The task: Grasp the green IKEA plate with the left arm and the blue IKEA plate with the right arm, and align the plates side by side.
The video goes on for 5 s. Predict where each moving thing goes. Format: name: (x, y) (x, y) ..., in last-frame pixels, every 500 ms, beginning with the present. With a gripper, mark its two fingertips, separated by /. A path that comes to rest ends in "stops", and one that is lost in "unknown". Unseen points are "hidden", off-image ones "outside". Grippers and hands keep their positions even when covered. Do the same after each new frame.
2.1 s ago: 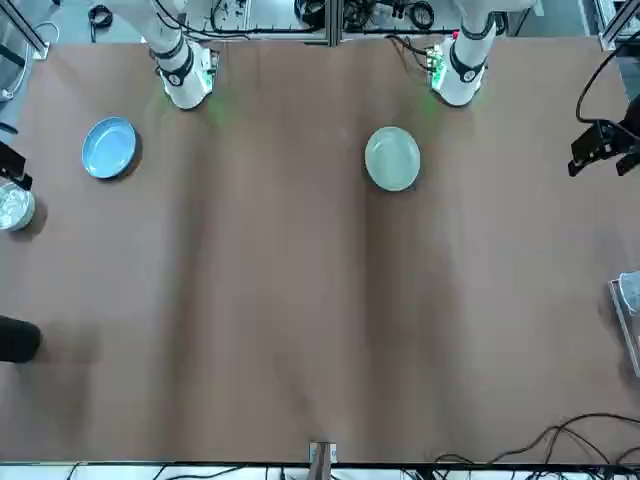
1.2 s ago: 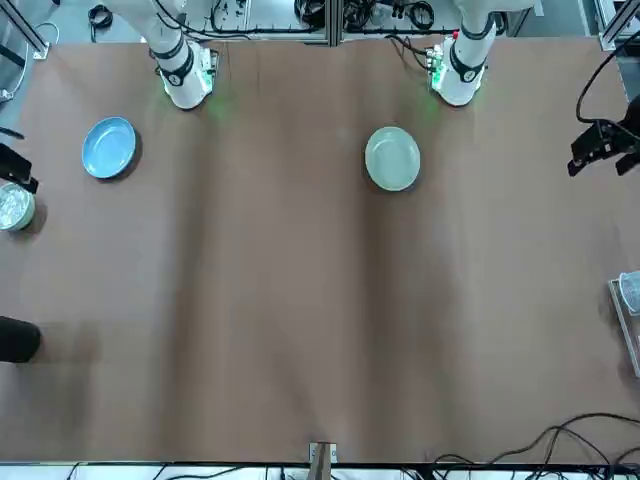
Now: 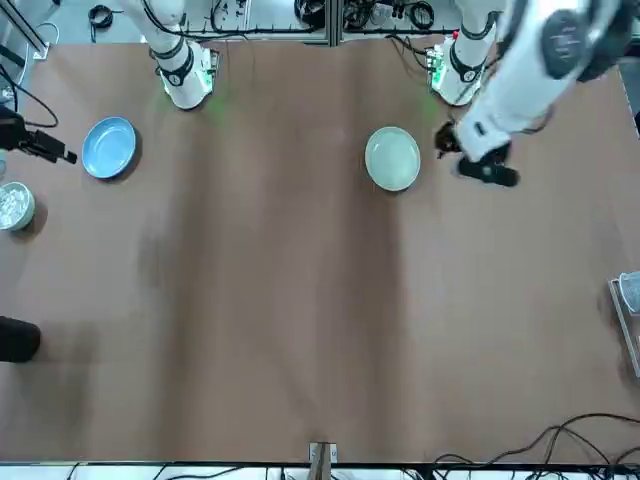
blue plate: (109, 147) (109, 147) (109, 147) (110, 148) (114, 153) (124, 162) (136, 172) (150, 183) (163, 189) (175, 194) (190, 200)
left gripper: (75, 162)/(55, 161) (96, 152)/(81, 153) (121, 158)/(110, 161) (131, 162)/(124, 168) (134, 168)/(130, 174) (142, 179)/(138, 184) (154, 191)/(150, 196) (166, 202)/(162, 207) (178, 208)/(174, 213) (190, 214)/(186, 219) (205, 220)/(201, 225)
right gripper: (439, 157)/(472, 163) (400, 153)/(424, 158) (381, 153)/(400, 159) (370, 154)/(386, 160) (364, 157)/(378, 162) (363, 161)/(375, 165) (363, 166)/(373, 168) (364, 169)/(370, 171) stops

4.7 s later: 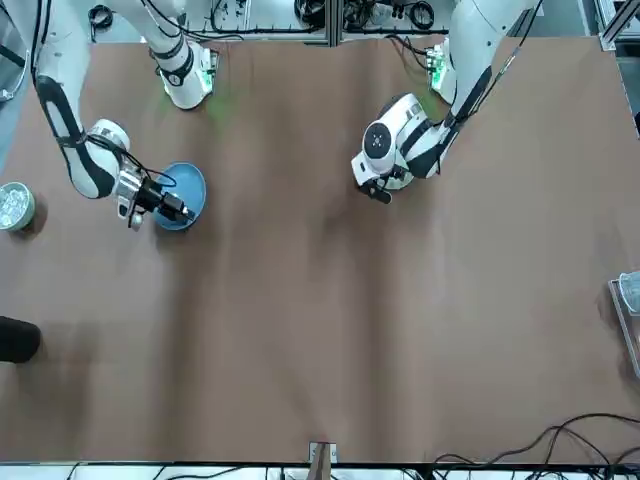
blue plate: (180, 196) (197, 203) (214, 210) (228, 216) (238, 219) (246, 221) (252, 223) (256, 225) (262, 227) (265, 229) (269, 231)
green plate: (391, 158) (389, 158) (386, 160) (380, 165) (373, 170) (368, 176) (365, 187) (362, 199) (362, 208) (361, 215) (362, 226)
left gripper: (195, 216)/(191, 221) (211, 223)/(207, 228) (226, 232)/(222, 236) (242, 237)/(238, 242) (253, 238)/(248, 243) (261, 241)/(257, 246) (269, 243)/(265, 248) (273, 244)/(269, 249) (280, 247)/(276, 252) (283, 249)/(279, 254) (287, 251)/(283, 256)
right gripper: (364, 171)/(369, 172) (362, 171)/(367, 172) (359, 173)/(364, 174) (353, 177)/(358, 178) (345, 181)/(350, 182) (339, 186)/(344, 187) (336, 197)/(341, 197) (334, 208)/(339, 209) (334, 217)/(339, 218) (332, 225)/(337, 226) (333, 235)/(338, 236)

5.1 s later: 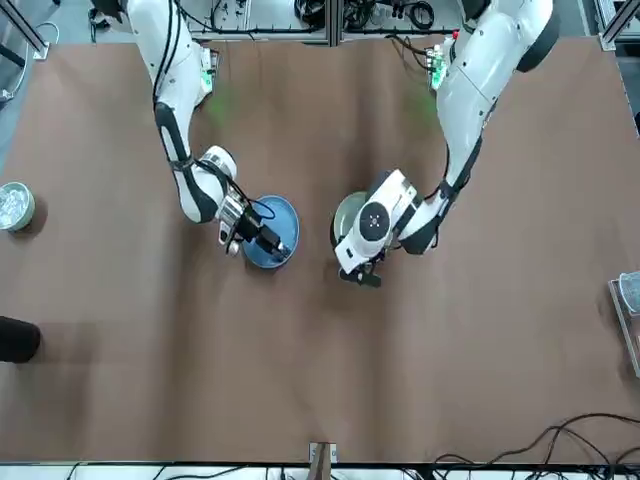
blue plate: (270, 232) (273, 236) (279, 240) (283, 244) (288, 246) (293, 248) (296, 249) stops
green plate: (362, 228) (362, 229) (360, 231) (359, 237) (359, 242) (359, 245) (359, 246) (359, 248) (360, 250) stops
left gripper: (288, 252)/(284, 257) (292, 258)/(288, 263) (300, 261)/(296, 266) (305, 264)/(301, 269) (312, 264)/(308, 269) (317, 265)/(313, 270) (320, 265)/(316, 270) (323, 264)/(319, 269) (328, 264)/(324, 269) (328, 266)/(323, 272) (326, 271)/(318, 278)
right gripper: (333, 237)/(338, 238) (333, 239)/(338, 240) (330, 241)/(335, 242) (330, 247)/(335, 248) (329, 252)/(334, 253) (329, 255)/(334, 256) (329, 256)/(334, 257) (329, 258)/(334, 259) (330, 260)/(335, 261) stops

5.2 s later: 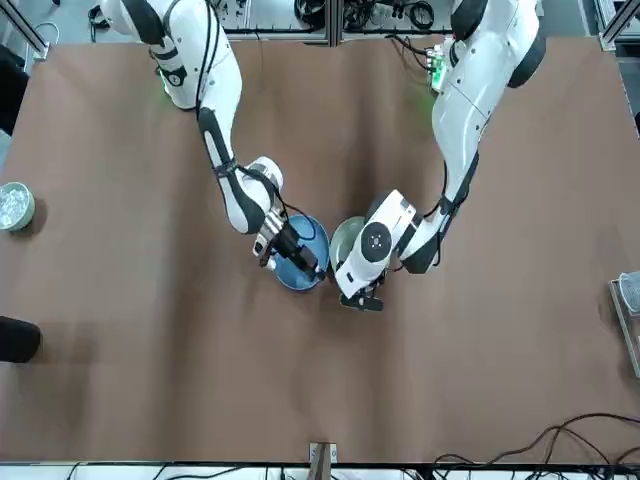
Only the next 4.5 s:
left gripper: (325, 274)/(314, 281) (319, 277)/(306, 280) (298, 284)/(278, 287) (262, 314)/(234, 330) (220, 327)/(192, 360) (156, 288)/(125, 319) (104, 240)/(64, 255) (73, 211)/(29, 215) (61, 202)/(16, 204) (48, 193)/(3, 192)
right gripper: (332, 266)/(338, 267) (332, 266)/(339, 267) (330, 266)/(341, 268) (330, 261)/(346, 265) (326, 258)/(348, 262) (391, 244)/(424, 248) (471, 220)/(517, 223) (521, 196)/(571, 196) (542, 184)/(591, 186) (562, 173)/(611, 176)

